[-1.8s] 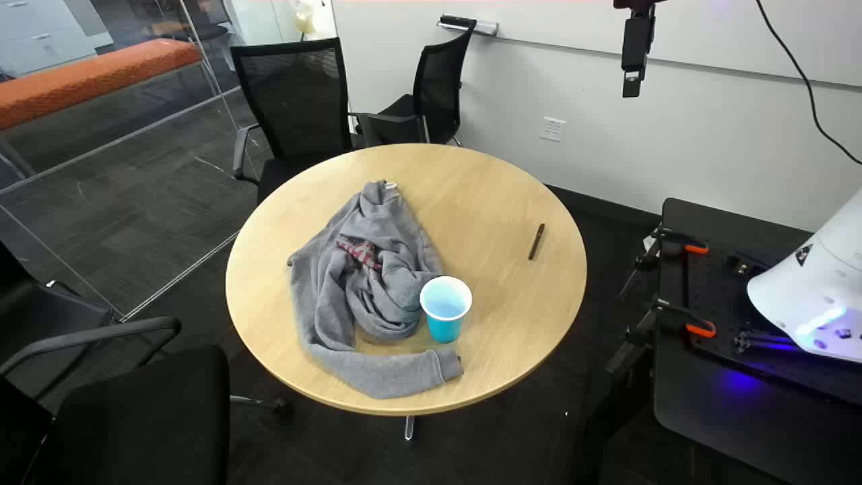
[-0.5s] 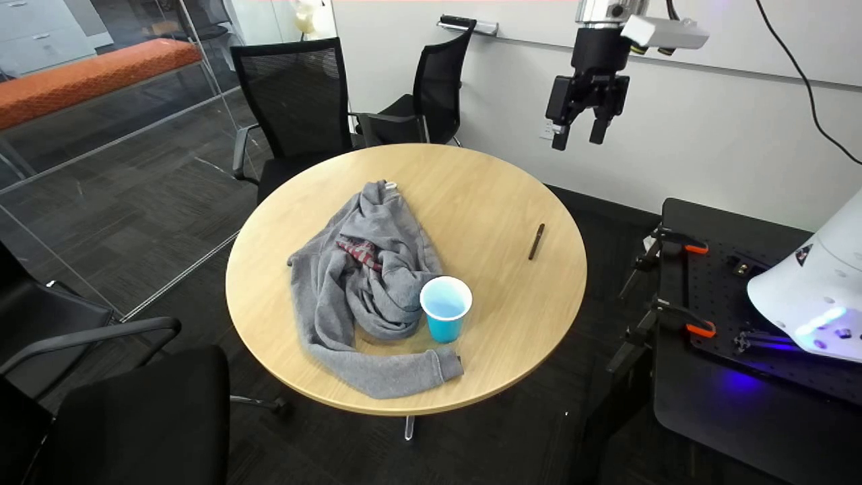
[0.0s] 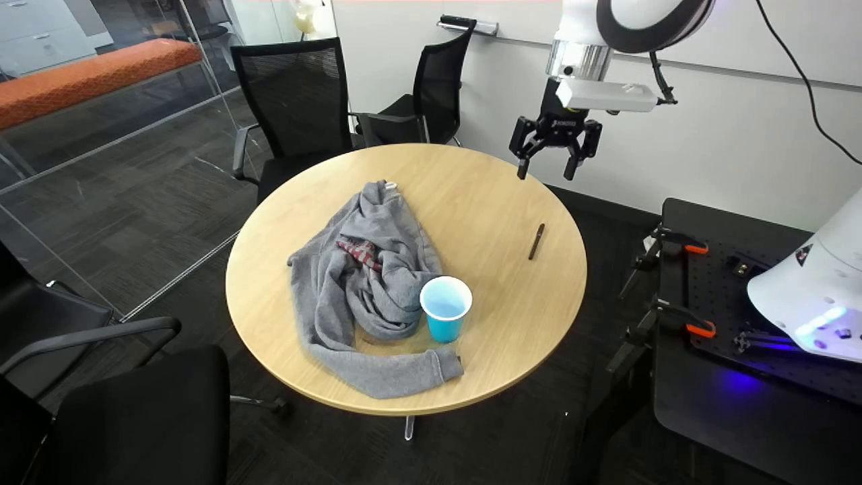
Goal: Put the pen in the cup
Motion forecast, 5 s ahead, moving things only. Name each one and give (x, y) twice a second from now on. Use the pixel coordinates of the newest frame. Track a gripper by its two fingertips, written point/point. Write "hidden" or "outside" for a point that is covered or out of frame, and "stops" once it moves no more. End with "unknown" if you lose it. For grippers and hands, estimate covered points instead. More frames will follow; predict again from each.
black pen: (536, 241) (536, 241) (536, 241) (536, 241) (536, 241) (536, 241) (536, 241) (536, 241) (531, 240) (529, 235) (526, 221)
gripper: (565, 176)/(523, 176) (556, 202)/(513, 196) (560, 216)/(520, 209) (556, 226)/(519, 220) (555, 226)/(518, 219) (552, 220)/(517, 212) (554, 231)/(520, 223) (546, 238)/(516, 226) (540, 240)/(517, 230) (530, 233)/(524, 230) (542, 216)/(538, 215)

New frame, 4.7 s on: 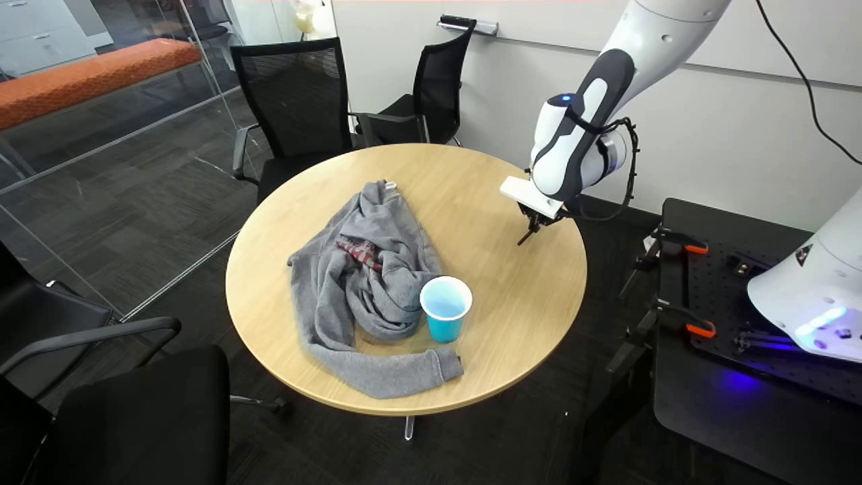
black pen: (531, 232) (521, 212) (512, 191) (492, 196) (472, 200) (457, 207) (457, 216) stops
gripper: (537, 228)/(533, 226) (541, 206)/(537, 205) (516, 186)/(512, 185) (487, 180)/(483, 179) (471, 190)/(467, 190) (458, 202)/(454, 202) (457, 211)/(453, 212) (462, 211)/(448, 214) (477, 207)/(447, 213) (494, 204)/(461, 210) (516, 196)/(481, 201)

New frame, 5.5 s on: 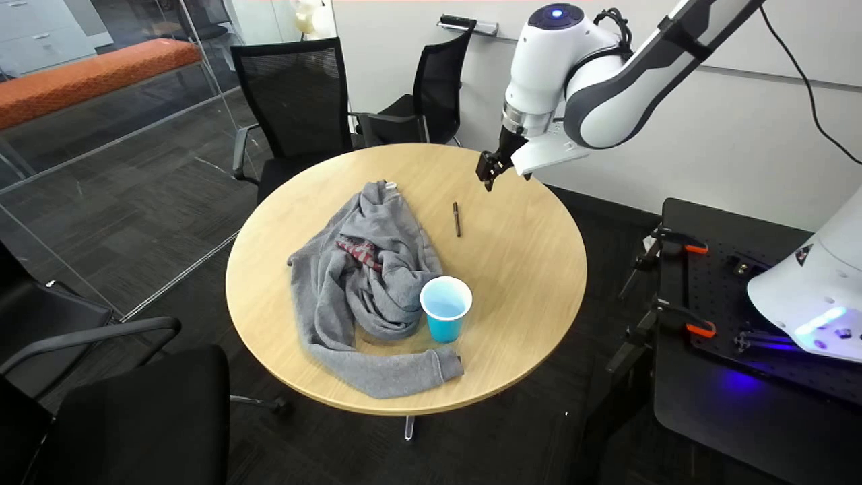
gripper: (523, 176)/(488, 187) (515, 169)/(484, 187) (505, 188)/(478, 213) (505, 191)/(479, 217) (493, 197)/(471, 227) (483, 234)/(464, 266) (473, 252)/(453, 284) (467, 270)/(443, 299) (459, 280)/(444, 296) (448, 284)/(446, 285) (451, 271)/(449, 273)

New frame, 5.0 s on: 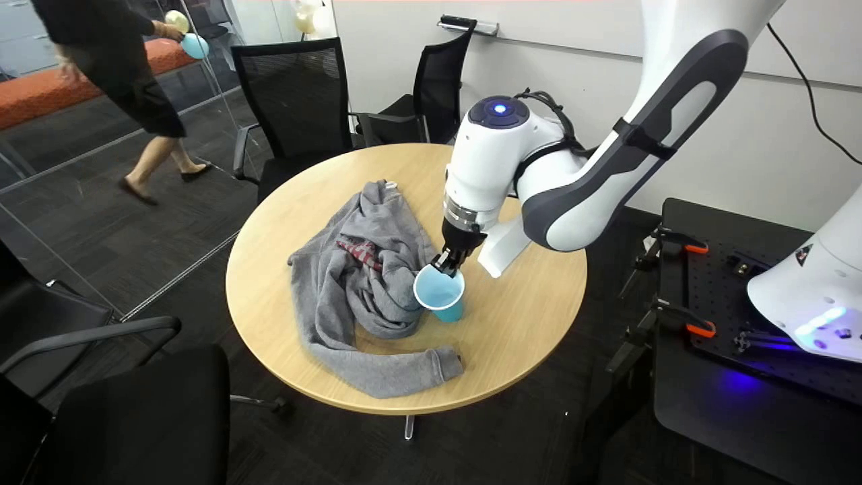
blue plastic cup: (440, 292) (476, 263) (489, 252) (493, 242) (497, 232) (506, 221) (515, 207) (517, 195) (513, 193) (506, 198) (506, 198)
gripper: (451, 271)/(449, 273) (489, 243)/(488, 244) (502, 233)/(500, 234) (504, 221)/(502, 222) (512, 218)/(510, 217) (525, 211)/(523, 210) (532, 199)/(531, 199) (536, 185)/(535, 184) (528, 188)/(526, 187) (521, 194)/(520, 193) (525, 196)/(518, 191)

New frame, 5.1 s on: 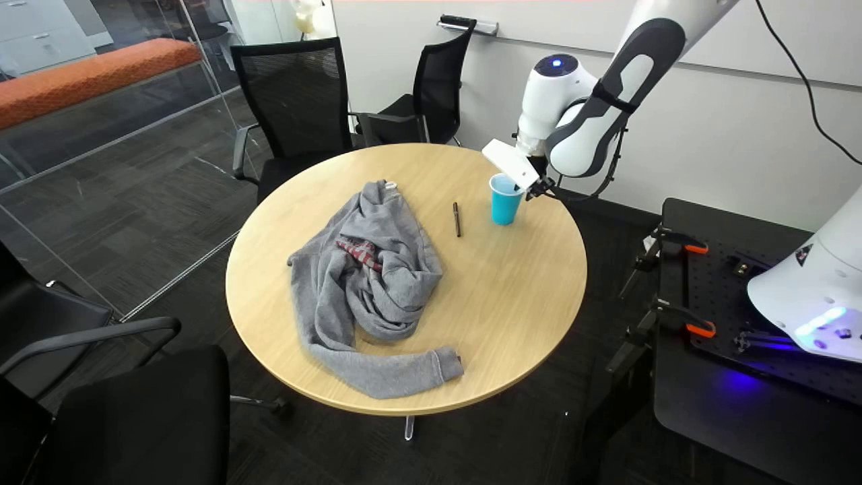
gripper: (529, 196)/(518, 187) (542, 188)/(518, 165) (536, 176)/(507, 152) (529, 170)/(492, 154) (540, 154)/(497, 153) (534, 147)/(494, 161) (516, 157)/(479, 171) (498, 170)/(462, 181) (488, 187)/(453, 197) (482, 201)/(449, 209) (481, 204)/(447, 212)

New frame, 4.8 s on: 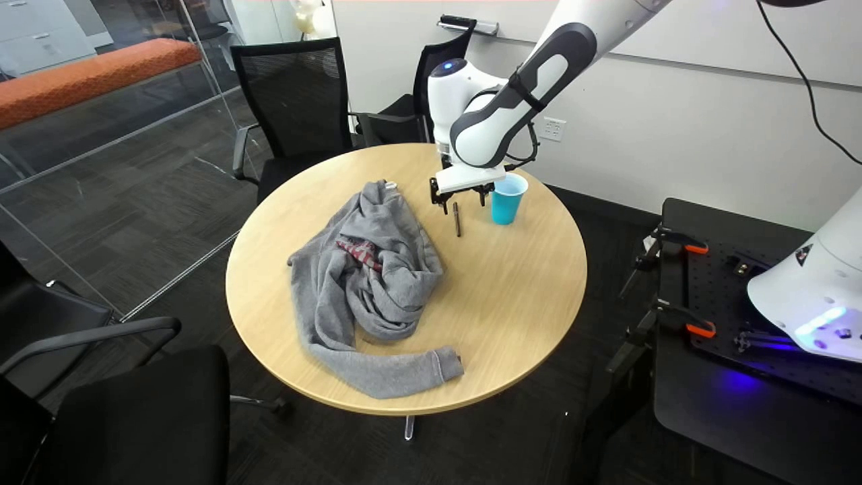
black pen: (457, 220) (457, 220) (457, 220) (457, 220) (457, 220) (457, 220) (457, 220) (457, 220) (453, 219) (452, 212) (455, 201)
gripper: (480, 203)/(447, 211) (479, 210)/(446, 215) (472, 213)/(440, 214) (476, 207)/(445, 207) (476, 209)/(445, 208) (474, 213)/(444, 212) (469, 215)/(439, 212) (465, 217)/(440, 214) (454, 216)/(446, 215) (451, 215)/(447, 215) (453, 201)/(449, 201)

